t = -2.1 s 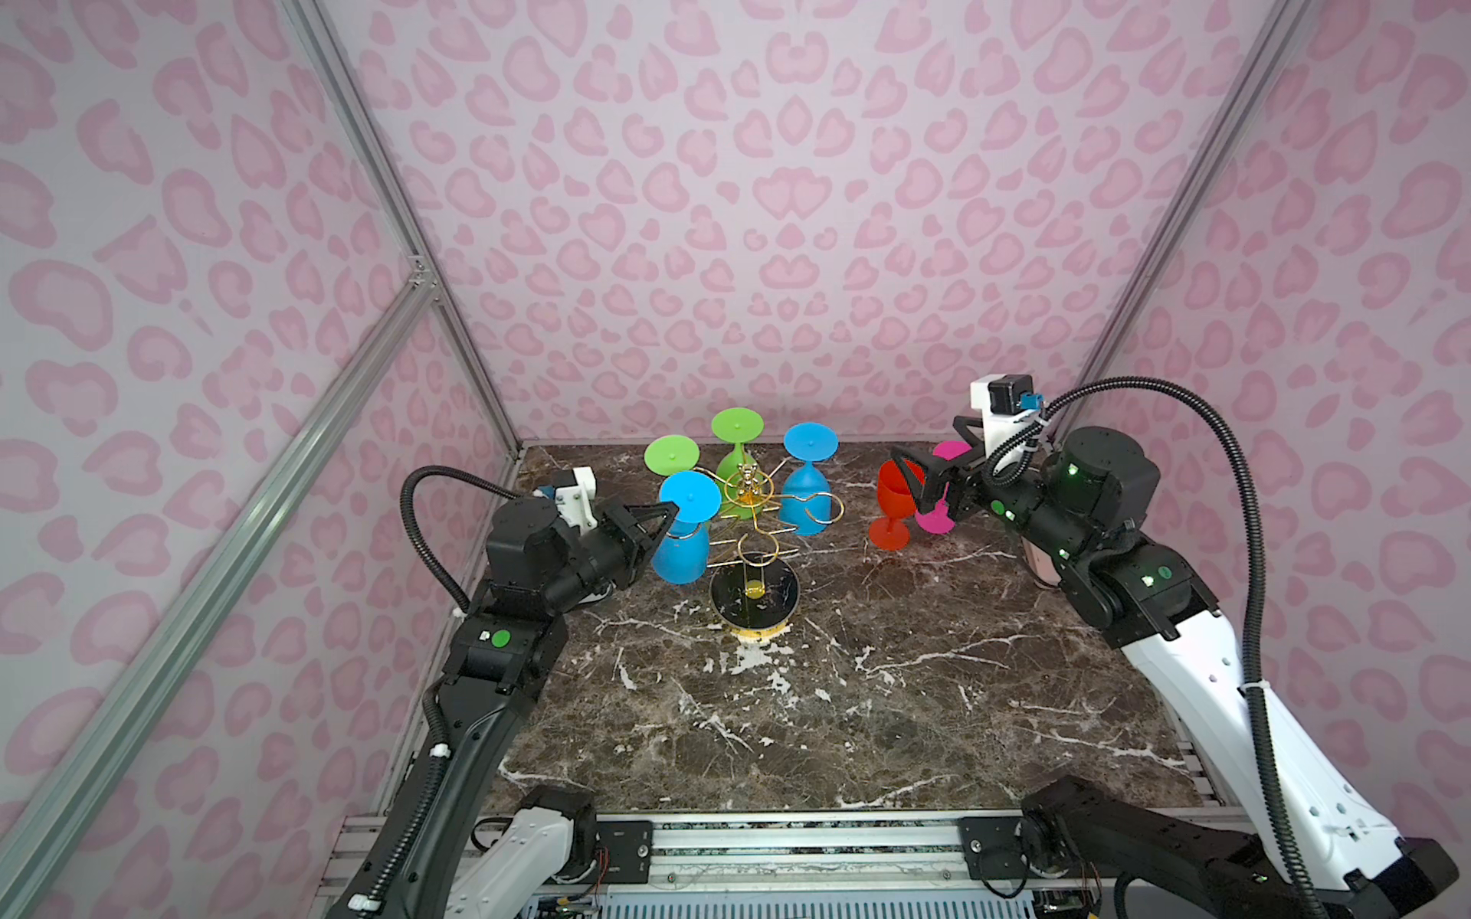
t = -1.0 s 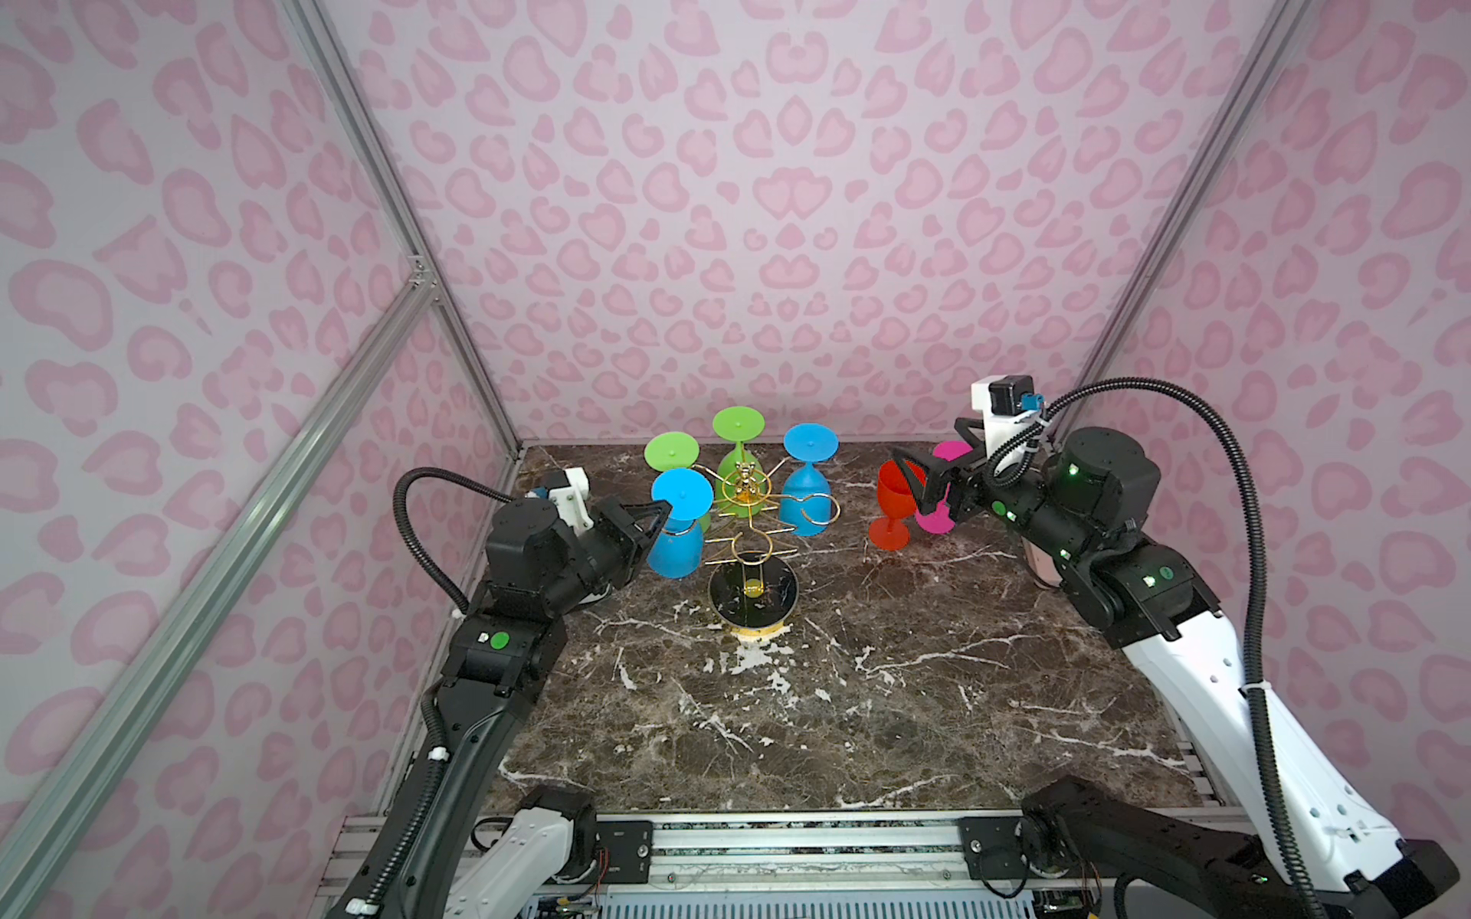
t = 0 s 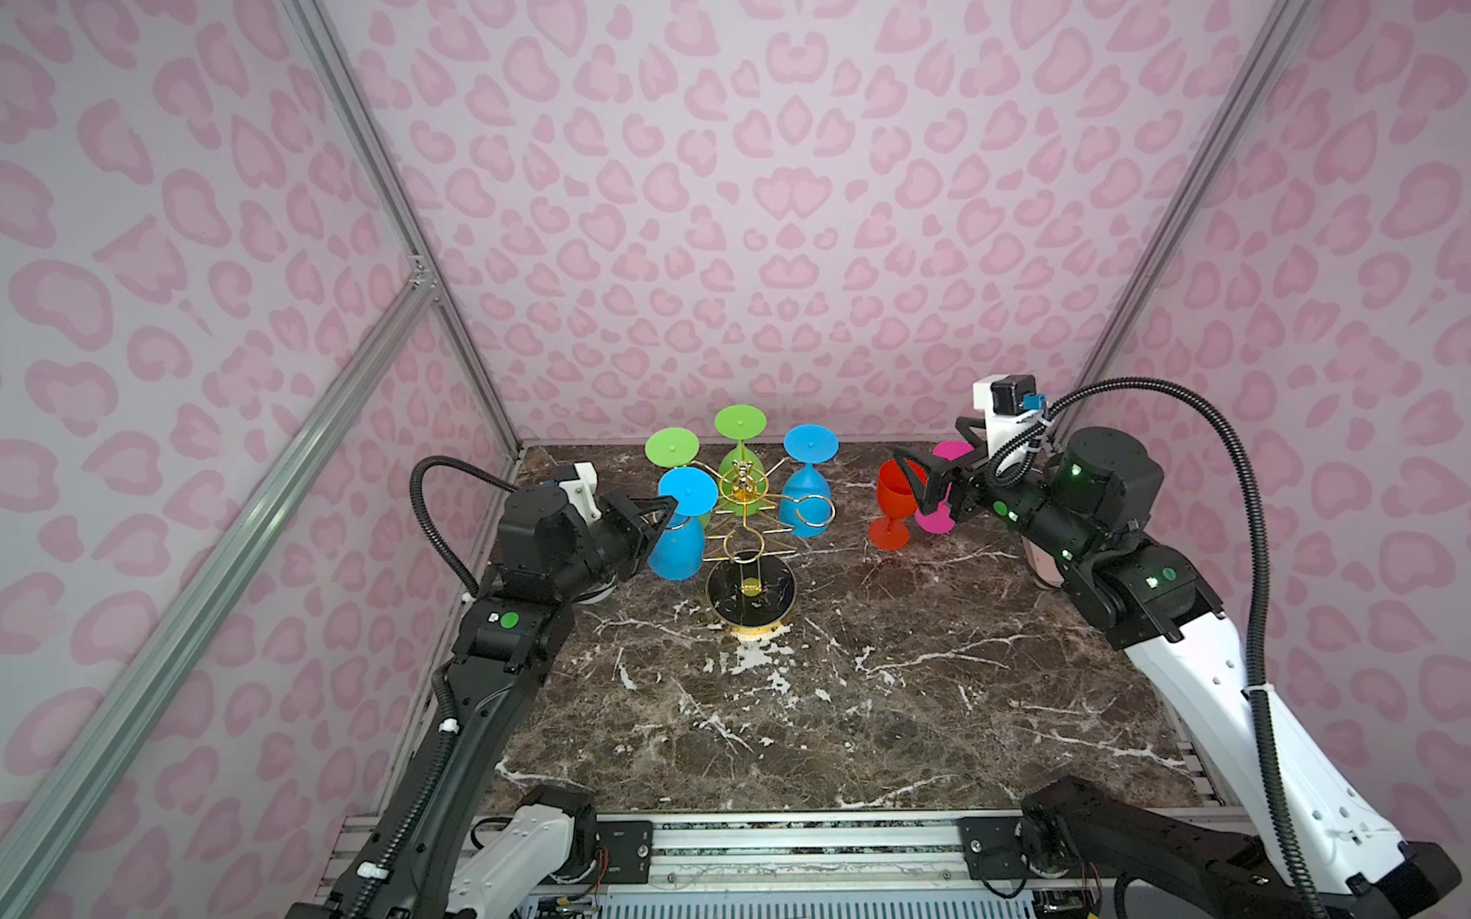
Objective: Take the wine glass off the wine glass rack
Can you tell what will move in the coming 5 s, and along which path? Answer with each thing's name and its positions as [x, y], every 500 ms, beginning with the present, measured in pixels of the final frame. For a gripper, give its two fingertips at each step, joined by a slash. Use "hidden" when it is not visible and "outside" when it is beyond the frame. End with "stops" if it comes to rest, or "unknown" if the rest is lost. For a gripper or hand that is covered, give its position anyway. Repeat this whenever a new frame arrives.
green plastic wine glass: [676, 480] [676, 478] [678, 478] [681, 475] [686, 472] [694, 466] stops
green plastic wine glass: [740, 462] [742, 462] [742, 462] [745, 459] [749, 458] [757, 454] stops

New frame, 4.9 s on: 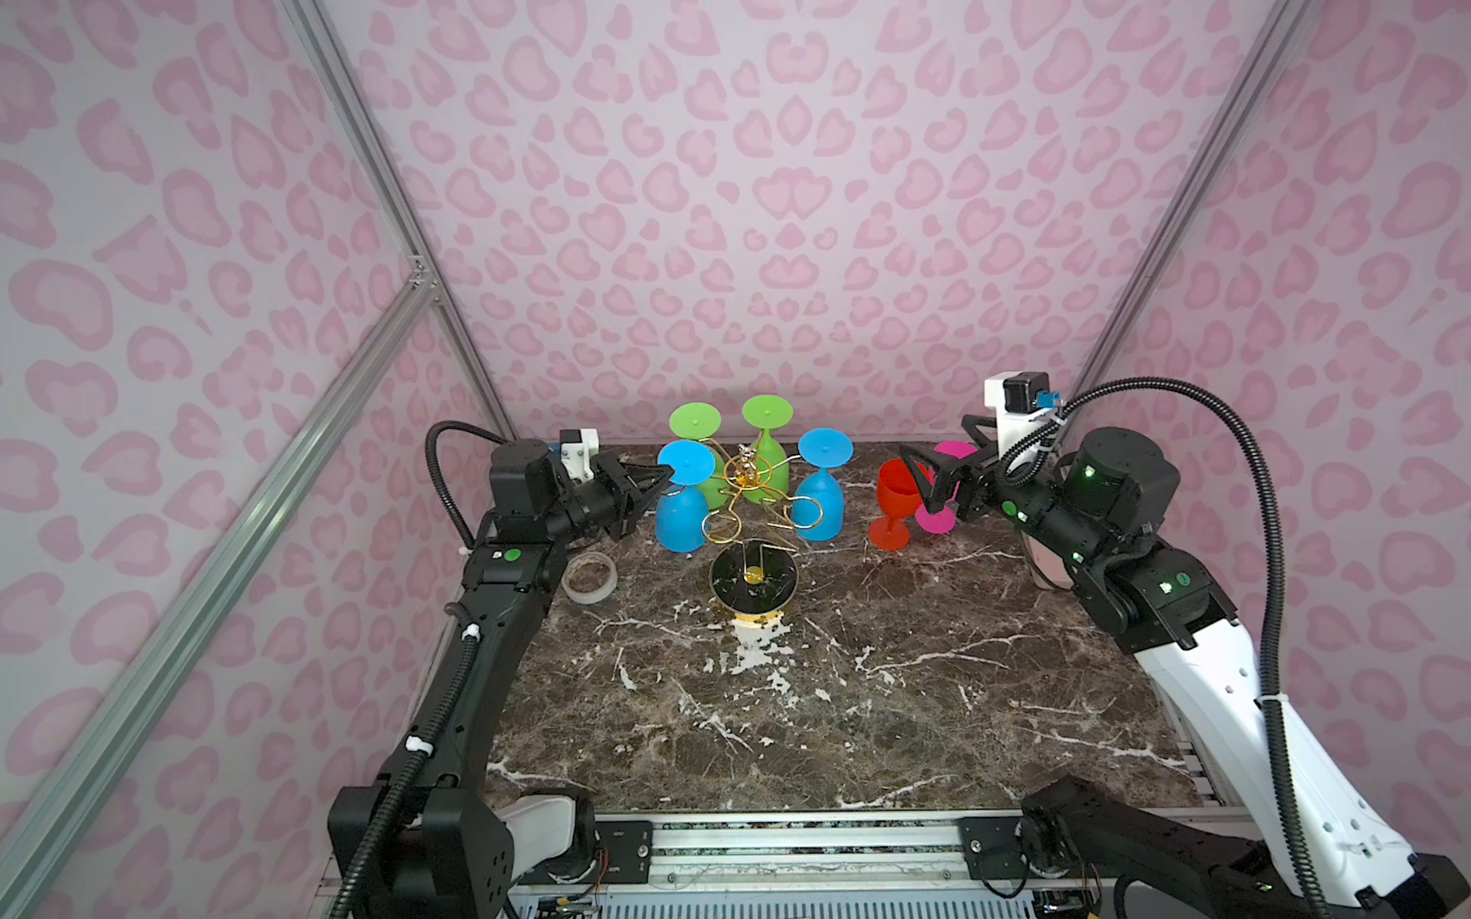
robot's right gripper: [903, 447]/[962, 421] [881, 476]/[929, 455] [843, 486]/[865, 489] [821, 507]/[834, 514] [805, 509]/[813, 516] [802, 512]/[805, 515] [810, 513]/[810, 514] [812, 507]/[812, 508] [814, 505]/[814, 506] stops

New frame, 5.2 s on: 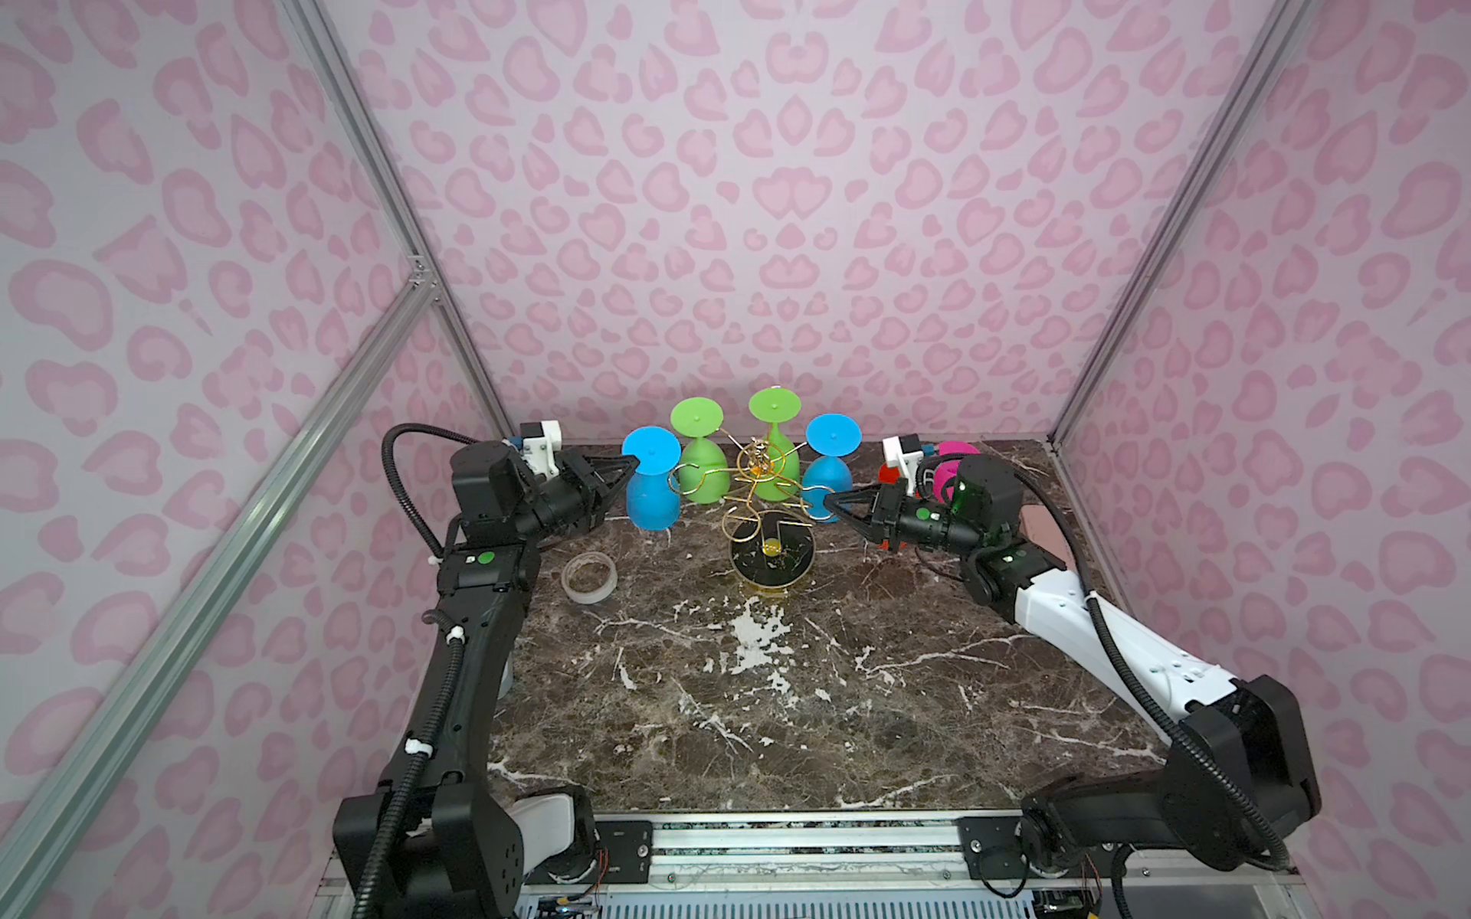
blue plastic wine glass: [653, 482] [640, 478] [631, 465] [633, 442] [662, 421] [702, 400] [711, 382] [714, 378] [724, 373] [763, 346] [790, 358]
blue plastic wine glass: [830, 471] [852, 487] stops
green plastic wine glass: [701, 453] [740, 441] stops
green plastic wine glass: [777, 446] [807, 446] stops
robot's left gripper: [636, 462]/[637, 460] [624, 463]/[624, 461] [610, 460]/[610, 458] [601, 439]/[601, 438] [601, 420]/[600, 418] [658, 384]/[658, 382] [668, 367]/[667, 365] [671, 366]/[670, 364] [674, 366]/[673, 364] [677, 352]/[670, 333] [655, 368]/[684, 375]
robot's right gripper: [826, 499]/[826, 500] [834, 483]/[837, 492] [863, 470]/[870, 479] [880, 469]/[898, 460] [828, 466]/[848, 442] [780, 455]/[823, 402] [715, 431]/[757, 371] [702, 417]/[748, 360] [708, 412]/[748, 364] [745, 395]/[789, 349] [789, 399]/[831, 365]

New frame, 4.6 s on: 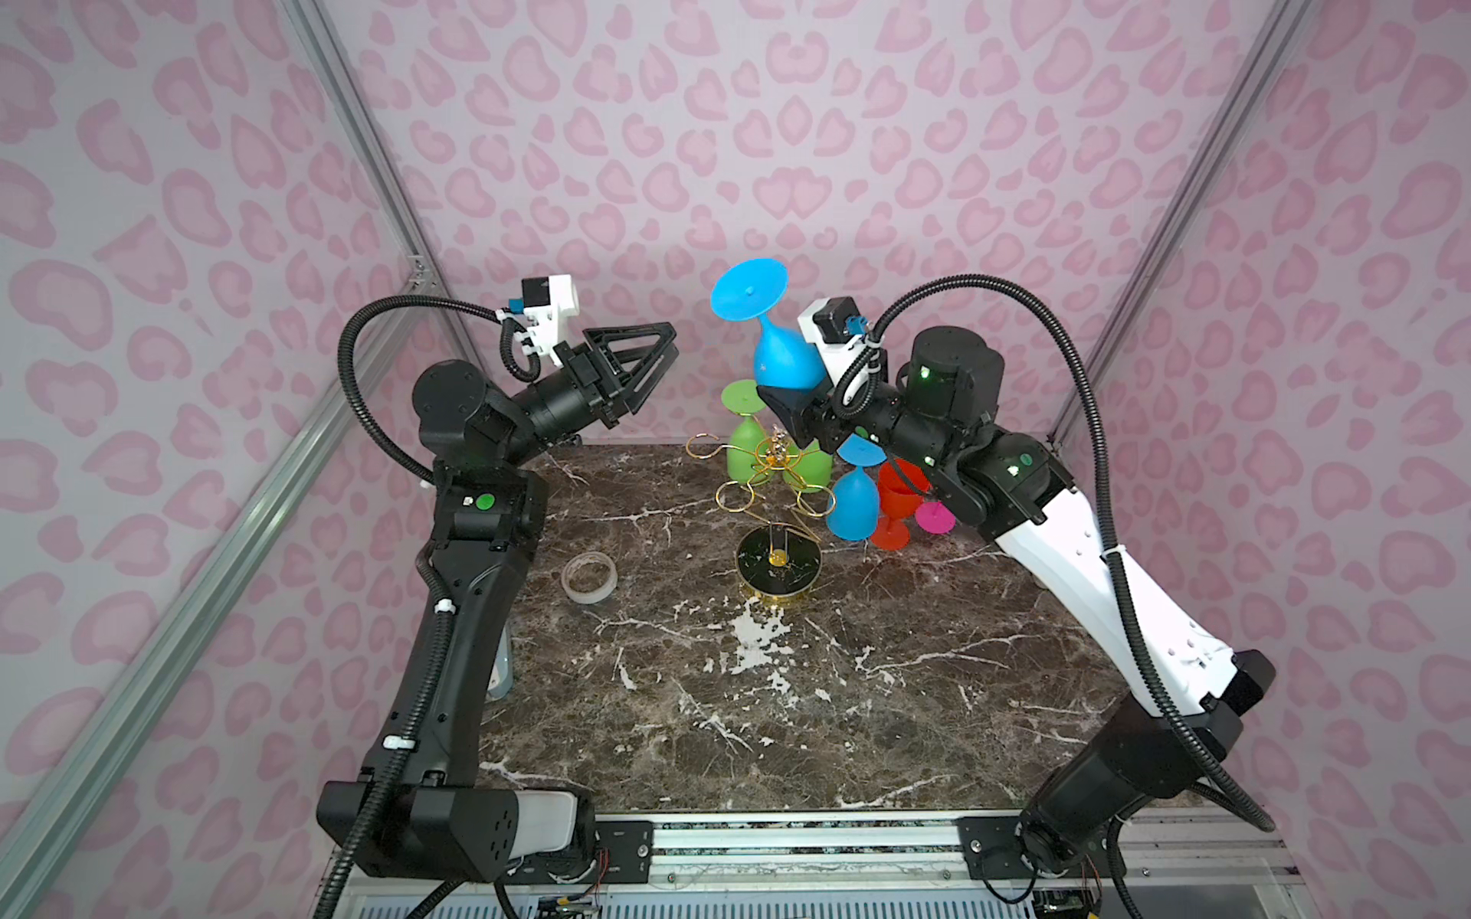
blue plastic wine glass: [777, 338] [793, 363] [785, 389] [769, 414] [763, 425] [772, 411] [778, 402] [791, 402] [836, 403] [986, 478] [965, 572]
robot's left gripper: [674, 348]/[671, 330] [647, 365]/[680, 380] [678, 355]/[707, 390] [701, 363]/[721, 394] [708, 375]/[709, 378] [706, 371]/[708, 373] [703, 365]/[705, 367] [709, 370]/[711, 372] [702, 354]/[724, 375] [616, 324]/[669, 342] [576, 350]/[625, 348]
robot's right gripper: [760, 389]/[804, 346] [788, 407]/[830, 373] [778, 435]/[815, 403] [758, 457]/[792, 426] [749, 467]/[785, 433] [798, 472]/[842, 430] [851, 457]/[887, 429] [813, 410]/[829, 398] [860, 405]/[862, 404] [1022, 482]/[1025, 482] [996, 573]/[999, 573]

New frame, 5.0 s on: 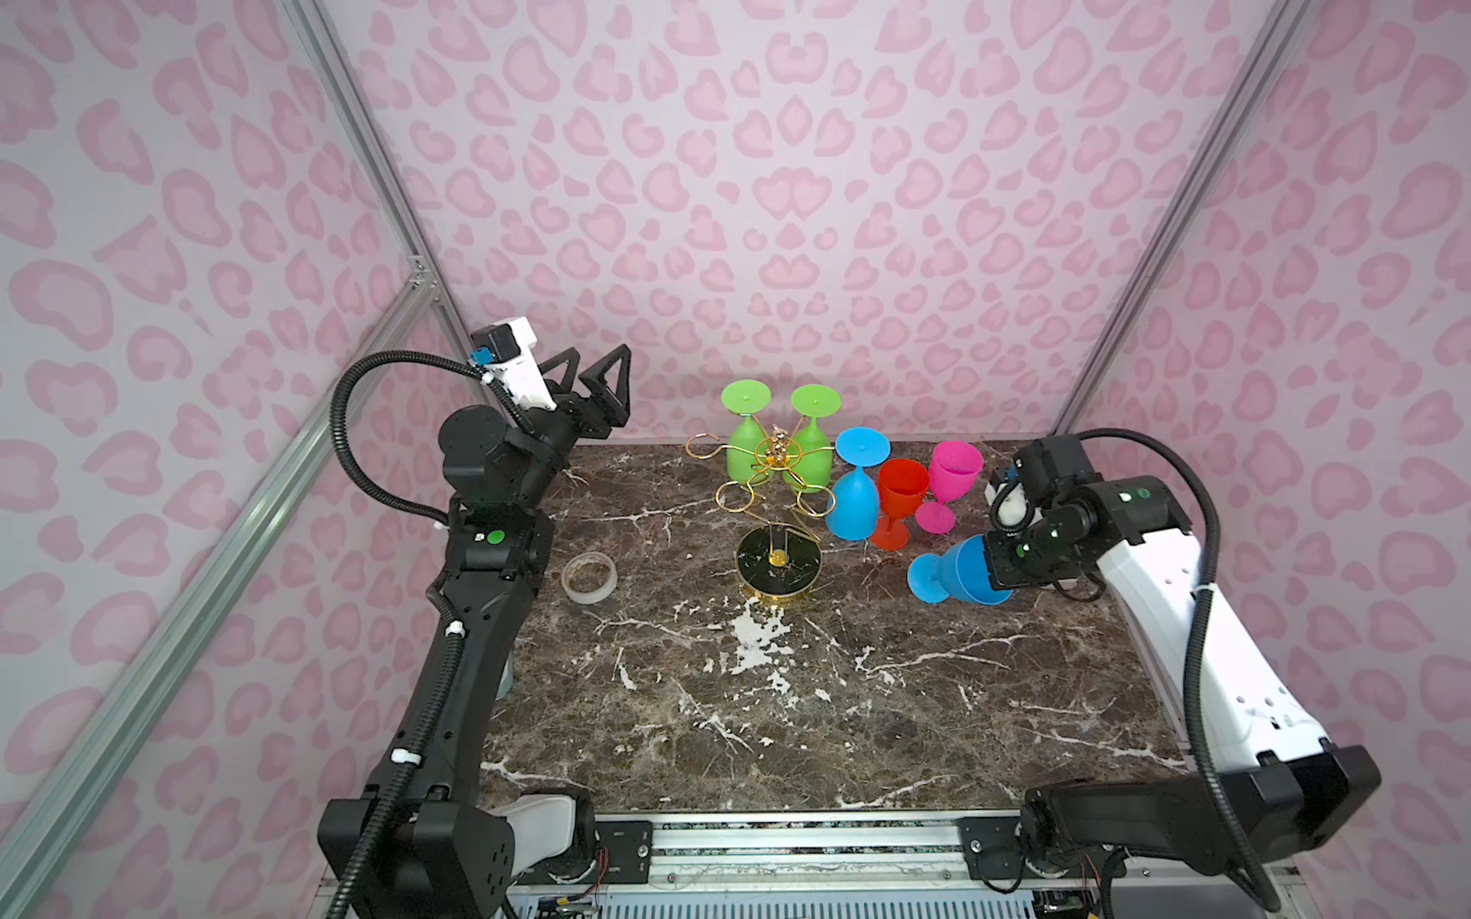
blue plastic wine glass: [965, 572] [943, 567] [924, 563] stops
robot's right gripper: [996, 573]/[999, 573] [959, 562]/[961, 561] [944, 544]/[962, 540] [950, 489]/[971, 489] [907, 441]/[916, 450] [885, 433]/[892, 444] [875, 437]/[880, 443] [878, 435]/[879, 436] [878, 427]/[878, 429] [873, 424]/[873, 425] [861, 426]/[861, 427]

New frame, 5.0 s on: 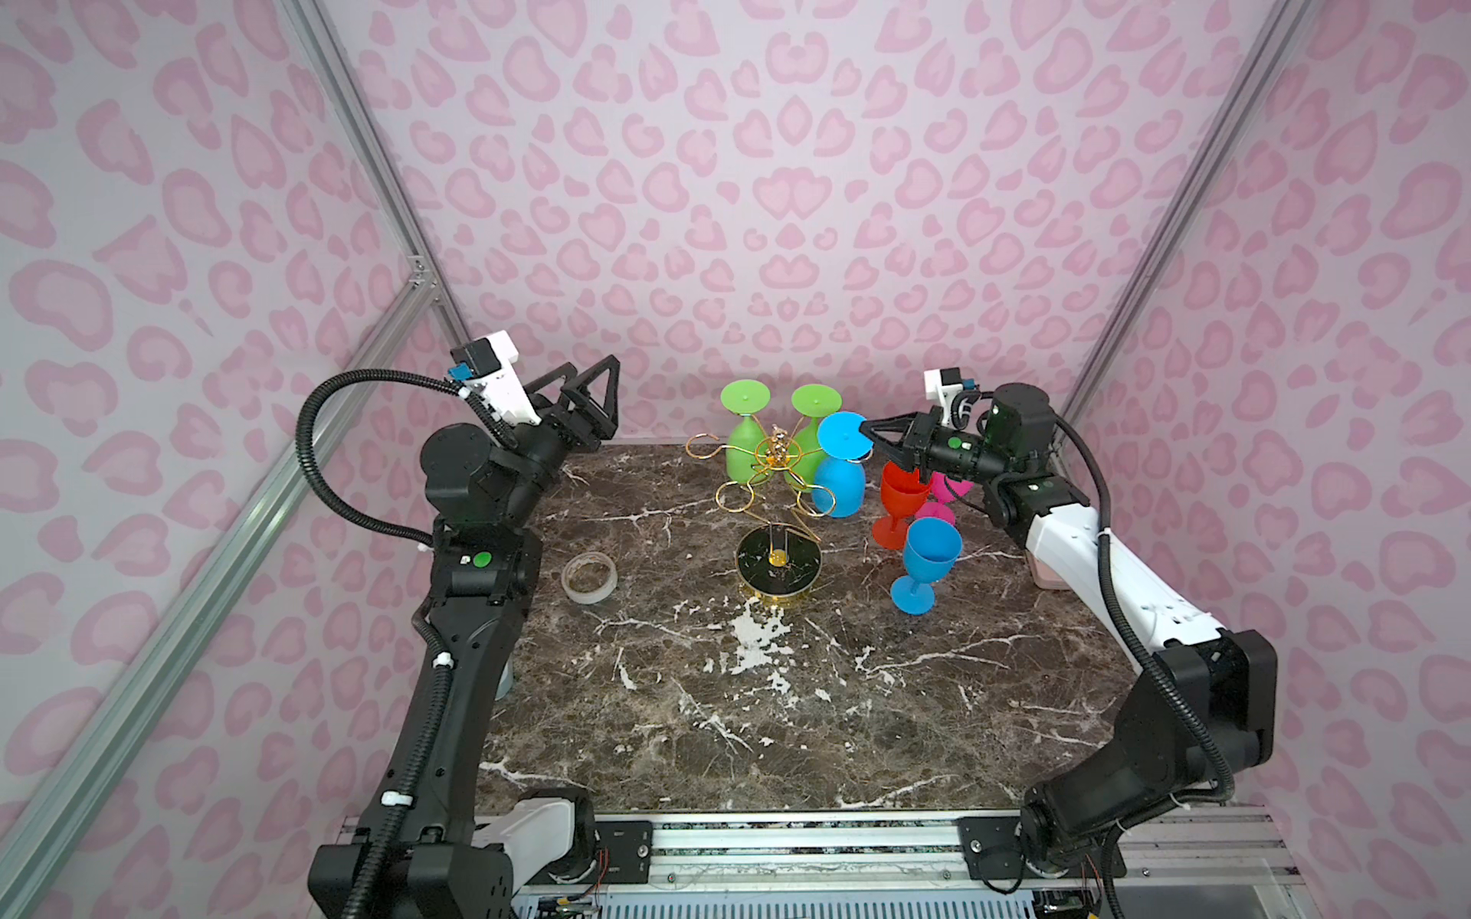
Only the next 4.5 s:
blue plastic wine glass: [841, 469] [836, 474] [847, 482] [894, 471] [887, 435] [834, 395] [814, 393] [795, 386] [789, 368] [784, 349]
robot's left gripper: [573, 366]/[613, 360] [571, 365]/[613, 360] [582, 368]/[618, 362] [618, 373]/[640, 366] [700, 380]/[711, 377] [751, 383]/[756, 383] [765, 391]/[769, 390] [770, 395]/[772, 394] [765, 364]/[765, 364] [765, 345]/[765, 344]
robot's right gripper: [861, 426]/[861, 427] [847, 431]/[847, 433] [860, 445]/[861, 446] [910, 451]/[910, 452] [900, 388]/[902, 387] [832, 387]/[834, 386] [811, 385]/[812, 384] [796, 374]/[797, 373] [824, 394]/[860, 374] [803, 425]/[854, 377]

